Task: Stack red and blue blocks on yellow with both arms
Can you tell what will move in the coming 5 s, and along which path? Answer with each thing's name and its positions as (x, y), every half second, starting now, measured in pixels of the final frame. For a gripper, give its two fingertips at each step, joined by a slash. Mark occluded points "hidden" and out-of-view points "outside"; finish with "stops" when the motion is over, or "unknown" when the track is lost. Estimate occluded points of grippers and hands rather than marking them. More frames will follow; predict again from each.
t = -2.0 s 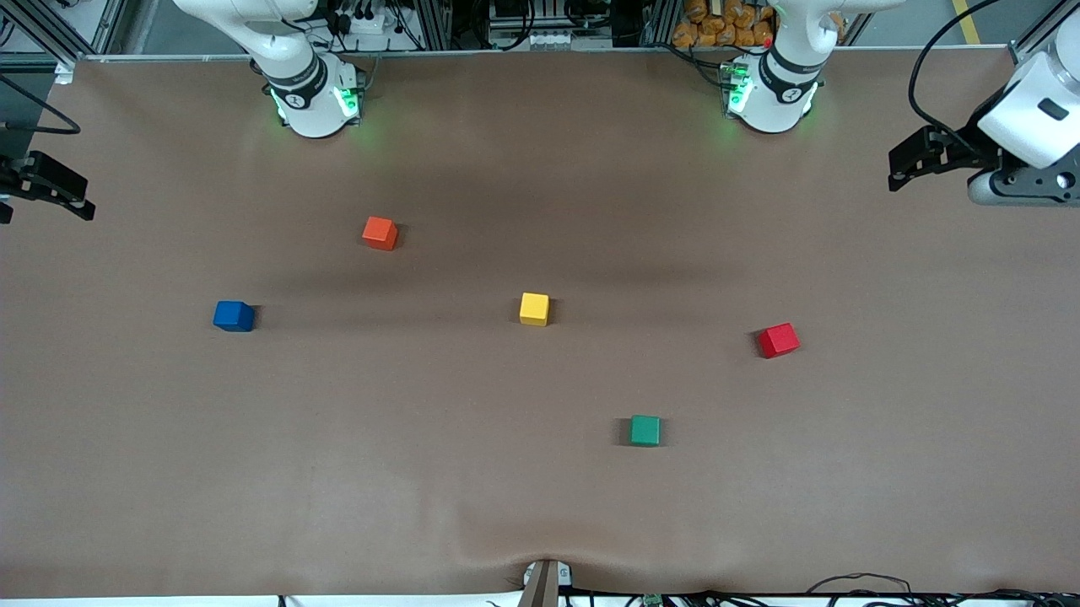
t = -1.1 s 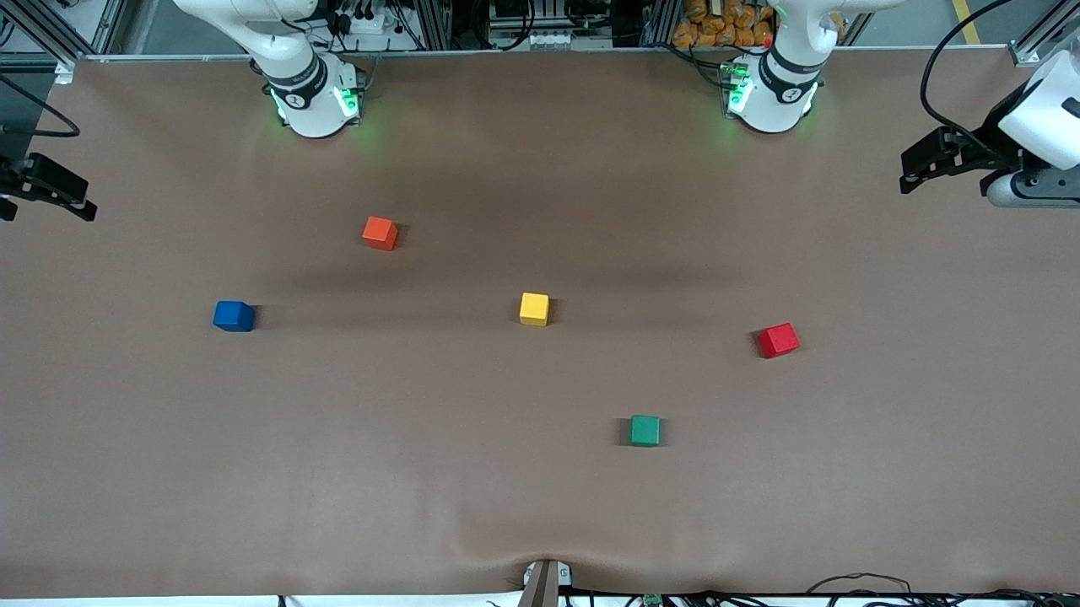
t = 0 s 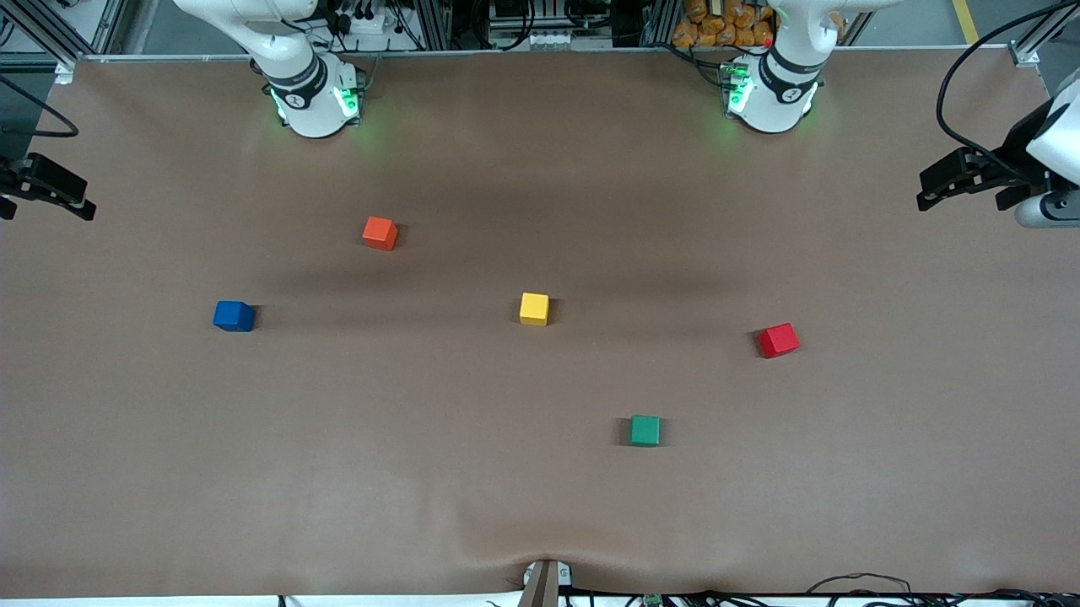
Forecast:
robot's left gripper: (923, 208)/(996, 206) (920, 209)/(993, 206) (910, 221)/(981, 219) (900, 237)/(968, 234) (892, 253)/(958, 251) (882, 278)/(947, 276) (878, 282)/(942, 281) (871, 285)/(933, 280) (865, 284)/(927, 279) (858, 286)/(919, 281) (856, 289)/(916, 284)

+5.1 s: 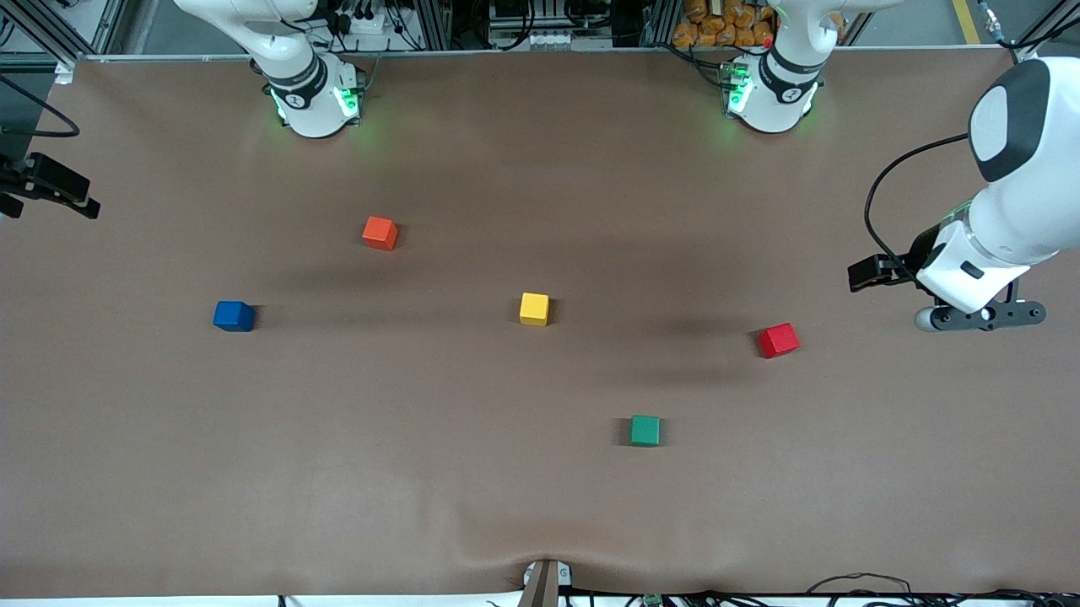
robot's left gripper: (855, 289)/(915, 284) (838, 298)/(896, 293) (800, 321)/(849, 307) (780, 330)/(823, 312) (769, 339)/(809, 321) (761, 345)/(800, 329) (765, 343)/(789, 333) (765, 344)/(787, 335) (762, 348)/(785, 339) (756, 345)/(780, 336) (750, 344)/(776, 336)

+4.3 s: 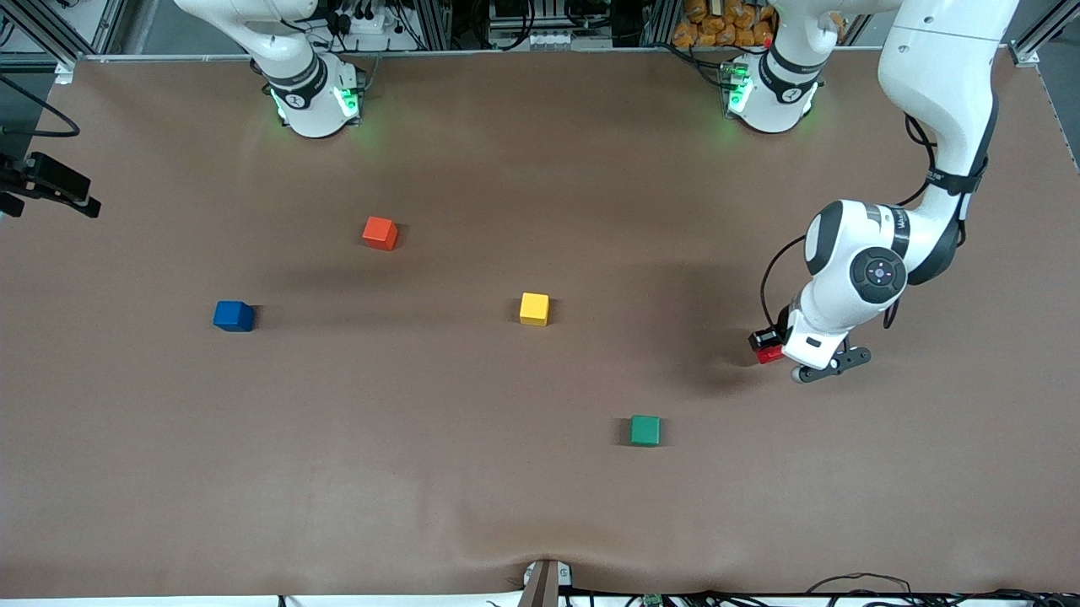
red block: (771, 346) (772, 346) (773, 347) (775, 347) (778, 349) (779, 348) (768, 343) (727, 330) (685, 317) (627, 313) (588, 312)
robot's left gripper: (759, 347)/(783, 338) (751, 343)/(776, 335) (749, 344)/(775, 336) (761, 346)/(788, 338) (766, 348)/(794, 341) (767, 346)/(796, 339) (760, 342)/(789, 336) (727, 333)/(756, 329) (673, 316)/(702, 317) (607, 309)/(637, 313) (577, 310)/(605, 316)

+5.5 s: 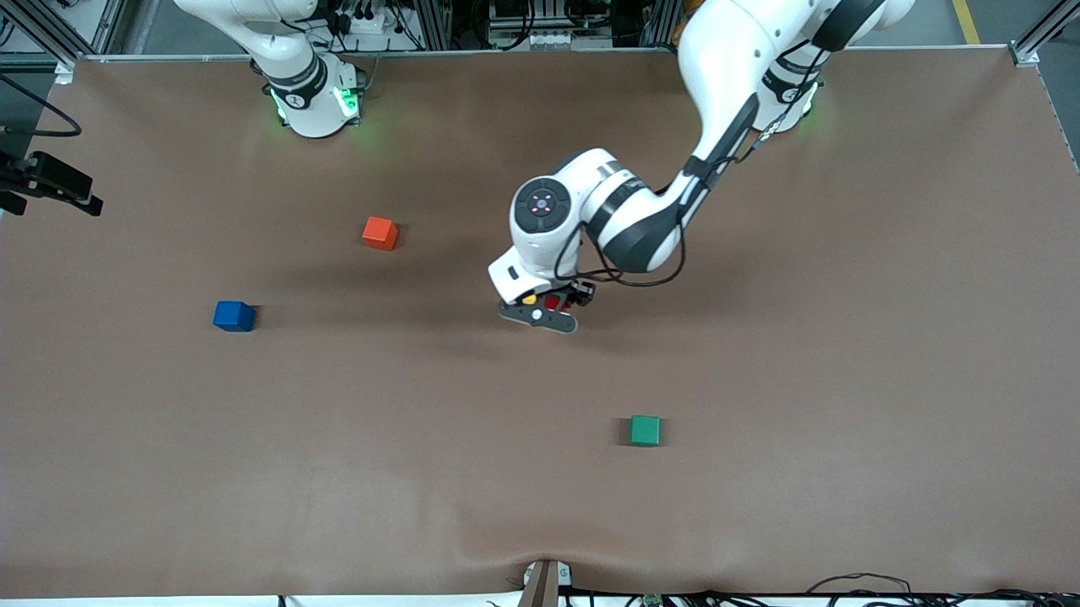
robot's left gripper: (542, 297)/(569, 303) (526, 294)/(552, 299) (519, 297)/(544, 302) (520, 299)/(546, 302) (516, 295)/(554, 298) (515, 284)/(563, 287) (586, 281)/(646, 278) (759, 295)/(828, 282) (894, 252)/(971, 237) (971, 215)/(1048, 201) (980, 210)/(1056, 194)
robot's right gripper: (26, 208)/(97, 209) (26, 208)/(97, 209) (27, 208)/(98, 209) (31, 212)/(101, 213) (42, 222)/(110, 223) (54, 237)/(118, 240) (57, 250)/(116, 256) (85, 269)/(141, 273) (119, 293)/(170, 298) (146, 298)/(195, 302) (167, 302)/(213, 305)

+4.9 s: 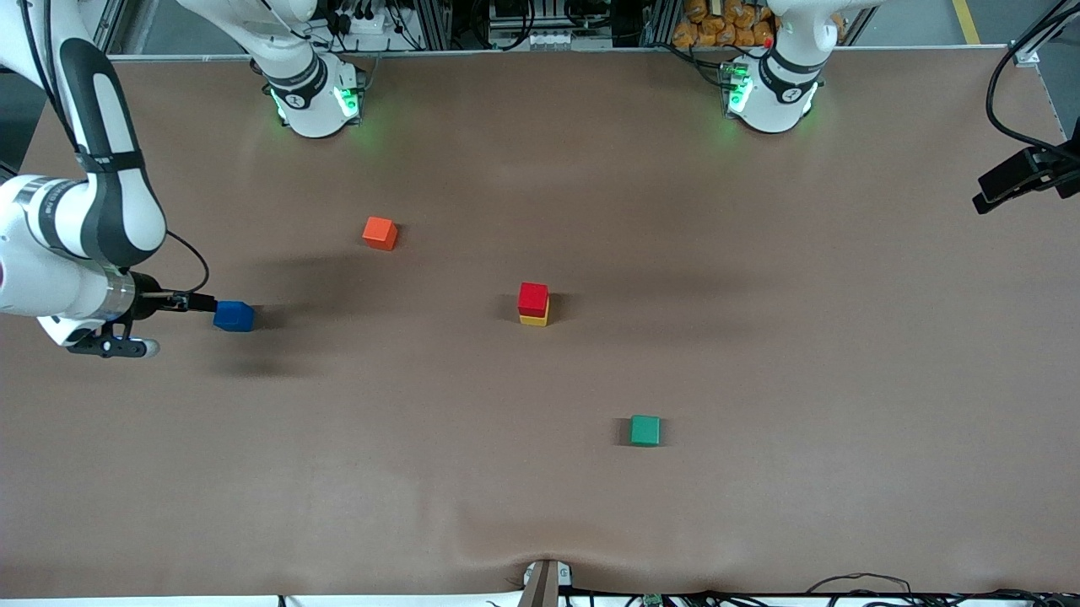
blue block: (233, 315) (233, 315) (233, 315) (233, 315) (232, 315) (232, 313) (232, 308) (225, 300) (226, 293) (238, 283) (293, 276)
robot's left gripper: (981, 210)/(1057, 194) (953, 216)/(1024, 204) (934, 208)/(1005, 198) (936, 202)/(1008, 192) (937, 200)/(1009, 190) stops
robot's right gripper: (164, 302)/(210, 305) (182, 305)/(226, 308) (191, 307)/(233, 307) (196, 307)/(236, 308) (212, 309)/(237, 309) (214, 305)/(238, 305) (211, 302)/(236, 301) (208, 295)/(234, 293) (200, 283)/(229, 280) (206, 274)/(239, 270) (266, 259)/(302, 257)

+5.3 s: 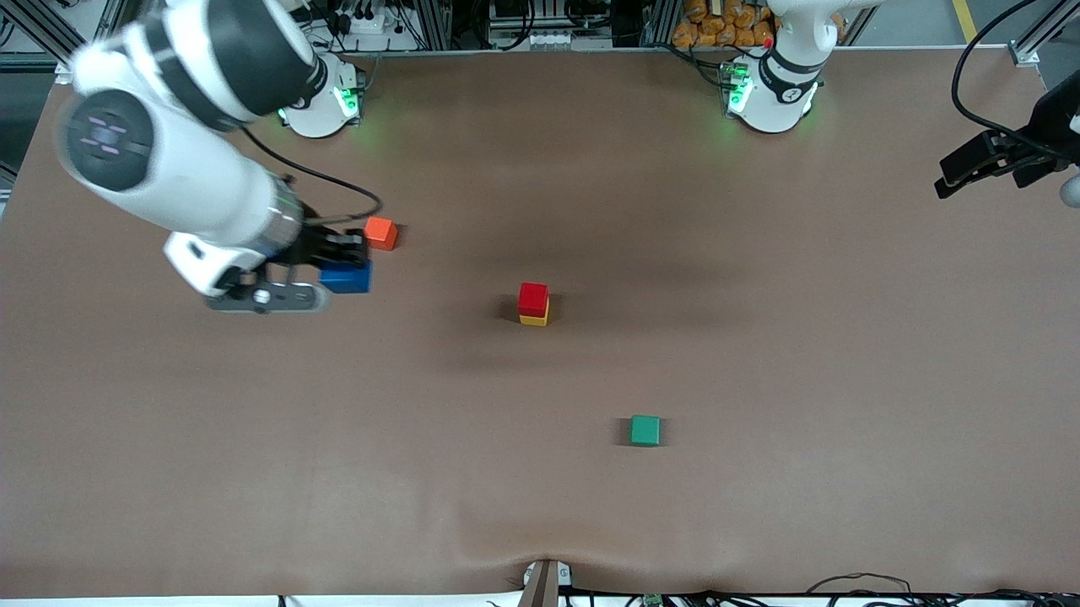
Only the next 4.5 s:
blue block: (346, 275) (421, 295) (469, 303) (497, 302) (516, 300) (525, 300) stops
robot's right gripper: (326, 263)/(362, 262) (406, 292)/(440, 292) (454, 294)/(485, 295) (483, 292)/(513, 292) (501, 289)/(530, 290) (507, 289)/(536, 291) stops

